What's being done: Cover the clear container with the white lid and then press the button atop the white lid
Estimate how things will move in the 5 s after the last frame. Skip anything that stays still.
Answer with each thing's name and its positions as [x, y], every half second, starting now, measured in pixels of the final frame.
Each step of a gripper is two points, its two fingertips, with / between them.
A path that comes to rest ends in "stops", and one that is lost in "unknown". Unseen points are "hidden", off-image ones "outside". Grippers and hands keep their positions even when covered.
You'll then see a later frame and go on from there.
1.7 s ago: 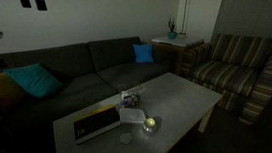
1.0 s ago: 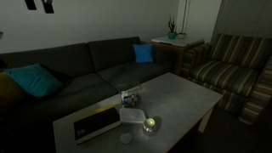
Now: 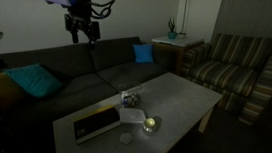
gripper: [93, 48]/[78, 43] [108, 69]/[94, 63] [111, 72]/[98, 66] [125, 79]/[111, 75] [139, 96]/[125, 92] [140, 96]/[126, 92] [143, 97]/[129, 94] [149, 106]/[135, 103] [146, 111]/[132, 109] stops

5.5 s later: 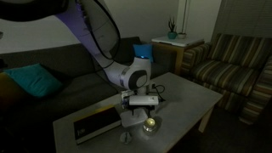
gripper: [148, 114]/[134, 114] [157, 113]/[142, 113] [149, 116]/[135, 118] [143, 113]/[130, 116] [139, 117]/[125, 119] [139, 118]/[125, 120] [140, 114]/[126, 116] [140, 114]/[126, 117] [139, 115]/[126, 118] [138, 117]/[129, 118] [139, 116]/[131, 117]

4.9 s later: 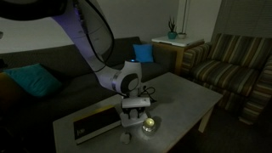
white lid: [134, 117] [141, 114] [151, 109] [156, 102] [153, 93] [143, 83] [132, 75] [121, 72] [126, 73] [129, 78] [129, 83]
gripper: [138, 117]/[130, 117] [144, 114]/[136, 115] [155, 107]/[147, 109] [161, 100]/[152, 102] [157, 90]/[149, 93] [149, 79]/[141, 82] [135, 72]/[127, 75] [125, 69]/[117, 72] [130, 72]/[122, 73] [133, 76]/[126, 77] [133, 82]/[125, 83]

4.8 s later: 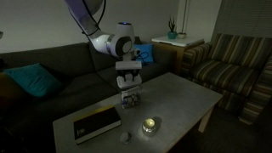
white lid: [129, 81] [129, 85] [130, 86] [130, 88] stops
gripper: [133, 80]/[126, 81] [133, 83]/[126, 84] [134, 85]/[127, 86] [135, 87]/[128, 88] [136, 85]/[125, 88] [138, 83]/[127, 86] [135, 84]/[130, 86] [131, 86]/[130, 86] [130, 88]/[130, 88] stops

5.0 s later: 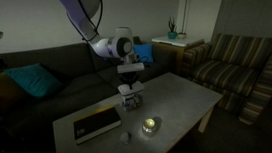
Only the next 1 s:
gripper: [131, 88]/[131, 88] [132, 88]/[131, 88] [133, 86]/[124, 88]

